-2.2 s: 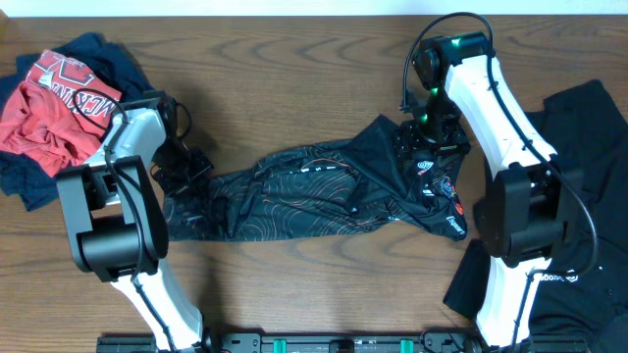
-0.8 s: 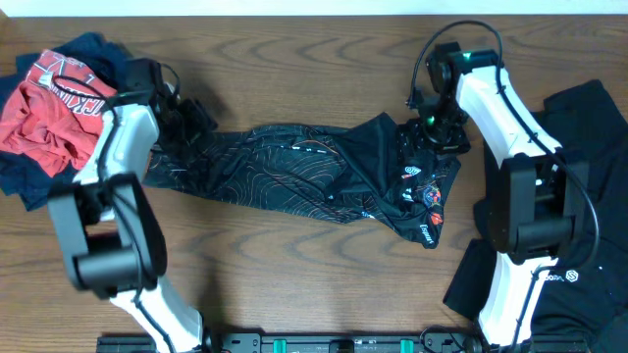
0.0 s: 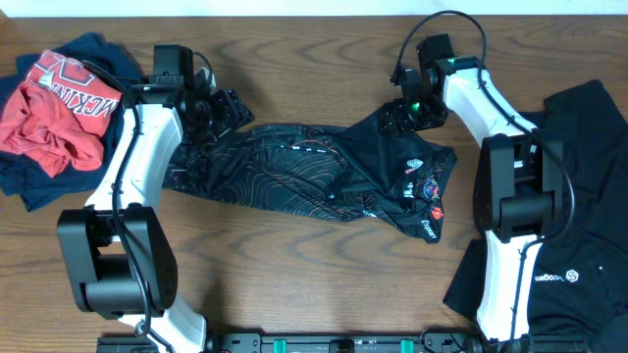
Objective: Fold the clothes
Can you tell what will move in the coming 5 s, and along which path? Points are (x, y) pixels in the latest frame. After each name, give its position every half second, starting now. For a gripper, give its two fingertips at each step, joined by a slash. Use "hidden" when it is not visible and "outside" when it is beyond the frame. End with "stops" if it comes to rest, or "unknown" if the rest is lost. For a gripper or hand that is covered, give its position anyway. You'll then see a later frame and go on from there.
robot's left gripper: (230, 133)/(254, 116) (229, 134)/(254, 116) (230, 138)/(254, 121) (230, 138)/(254, 121) (230, 138)/(254, 121) (228, 134)/(254, 116) (227, 135)/(255, 117) (227, 135)/(255, 116) (227, 138)/(255, 120) (211, 148)/(241, 132) (185, 159)/(212, 135)
robot's right gripper: (381, 131)/(411, 126) (385, 130)/(385, 130) (403, 110)/(403, 110) (427, 98)/(427, 98) (411, 109)/(411, 109) (378, 138)/(378, 138) (343, 172)/(343, 172) (312, 175)/(335, 166) (352, 161)/(392, 158) (390, 188)/(430, 196) (390, 186)/(429, 192)

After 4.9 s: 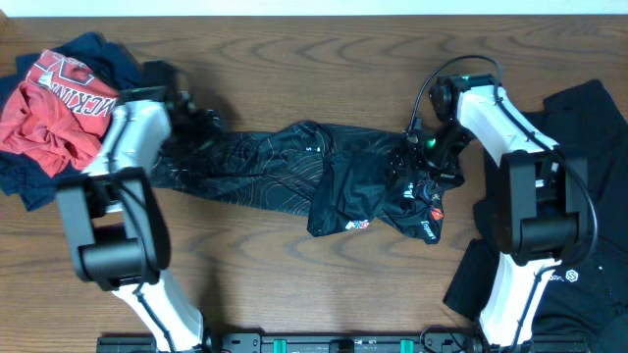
black patterned jersey: (316, 177) (316, 177) (316, 177) (318, 177) (322, 177) (333, 177) (331, 176) (335, 175) (348, 177) stops
robot's left gripper: (197, 157)/(226, 137) (166, 172)/(187, 146) (138, 185)/(157, 160) (160, 188)/(175, 163) (188, 170)/(199, 153) (212, 163)/(213, 162) (202, 158)/(203, 158) (225, 151)/(226, 150) (290, 171)/(292, 171) (299, 180)/(324, 185) (258, 160)/(285, 159)
robot's right gripper: (389, 188)/(428, 193) (390, 185)/(430, 190) (388, 187)/(425, 191) (386, 186)/(423, 191) (385, 182)/(422, 186) (385, 172)/(422, 176) (385, 171)/(422, 175) (385, 172)/(422, 176) (385, 173)/(423, 177) (386, 173)/(424, 178) (429, 155)/(465, 169)

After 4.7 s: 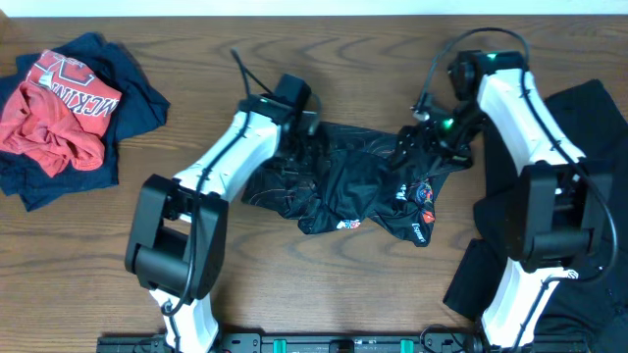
black patterned jersey: (352, 178) (349, 178) (349, 178) (343, 177) (343, 177) (366, 174) (355, 173) (336, 177) (329, 184) stops
robot's left gripper: (291, 170)/(318, 173) (247, 158)/(274, 155) (241, 159)/(267, 153) (241, 160)/(267, 154) (243, 162)/(269, 156) (244, 162)/(270, 156) (244, 161)/(270, 156) (219, 159)/(244, 148) stops
robot's right gripper: (395, 167)/(433, 173) (431, 161)/(466, 176) (409, 187)/(435, 204) (399, 192)/(403, 193) (416, 190)/(416, 190) (440, 168)/(440, 168) (400, 151)/(400, 151) (342, 179)/(342, 179) (302, 174)/(312, 172) (337, 176)/(337, 176) (367, 184)/(370, 184)

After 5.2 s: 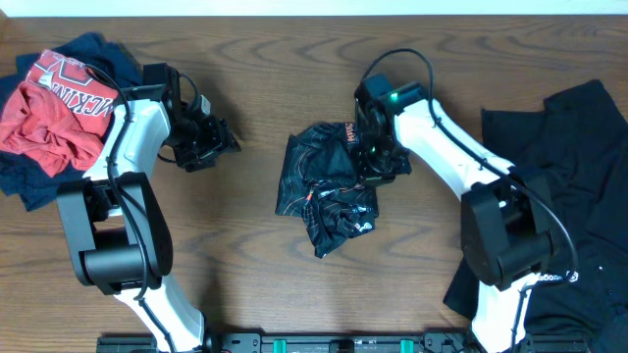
black patterned jersey: (329, 185) (325, 184) (325, 186) (325, 186) (321, 183) (319, 173) (326, 166) (328, 164) (329, 162) (348, 162) (360, 162)
robot's left gripper: (216, 161)/(240, 149) (216, 161)/(240, 149) (216, 161)/(240, 149) (216, 162)/(240, 150) (216, 160)/(240, 148) (216, 164)/(240, 152) (244, 151)/(272, 142) (275, 148)/(295, 138) (291, 155)/(304, 143) (315, 166)/(330, 158) (325, 166)/(338, 159)
robot's right gripper: (366, 187)/(366, 187) (333, 163)/(339, 162) (276, 179)/(285, 174) (316, 181)/(323, 178) (307, 199)/(314, 195) (290, 172)/(314, 162) (289, 154)/(329, 131) (308, 138)/(354, 110) (328, 141)/(377, 114) (361, 127)/(413, 111) (361, 130)/(413, 114)

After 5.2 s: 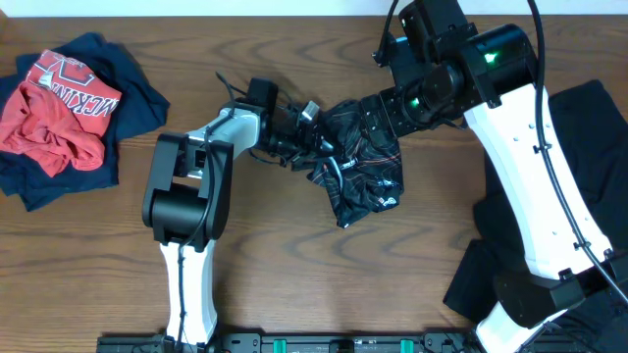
black patterned jersey: (361, 161) (359, 150) (358, 140) (322, 121) (247, 94) (143, 59) (78, 40) (60, 42) (49, 52) (78, 91) (78, 94)
robot's left gripper: (330, 162)/(344, 154) (343, 161)/(343, 161) (343, 144)/(344, 144) (312, 96)/(313, 96) (220, 78)/(221, 78) (94, 8)/(95, 7) (16, 3)/(17, 2) (9, 22)/(9, 21) outside (94, 127)/(94, 126) (89, 127)/(92, 104)
robot's right gripper: (362, 131)/(413, 115) (366, 134)/(413, 120) (364, 134)/(415, 117) (366, 122)/(418, 104) (359, 142)/(407, 127) (342, 173)/(386, 158) (324, 187)/(367, 168) (320, 189)/(363, 172) (318, 190)/(362, 174) stops

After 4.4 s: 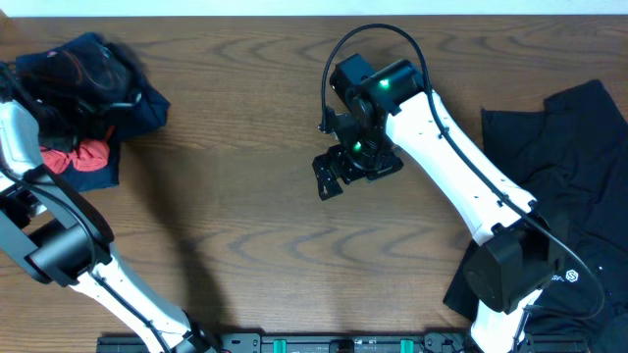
black patterned jersey: (78, 90) (78, 93) (78, 96) (78, 98) (76, 100) (73, 102) stops
robot's left gripper: (90, 124)/(90, 123) (92, 122)/(93, 117) (69, 120)/(73, 73) (17, 98)/(24, 47) (102, 88)/(102, 87) (171, 82)/(183, 74) (169, 90)/(191, 76) (167, 96)/(195, 77) (167, 97)/(197, 76) (162, 105)/(203, 77) (162, 105)/(203, 77)
robot's right gripper: (321, 198)/(365, 182) (319, 194)/(360, 176) (318, 195)/(360, 176) (318, 194)/(359, 175) (327, 176)/(369, 157) (399, 116)/(448, 109) (448, 118)/(510, 99) (479, 173)/(548, 148) (480, 175)/(550, 150) (490, 189)/(563, 162) (529, 264)/(614, 229)

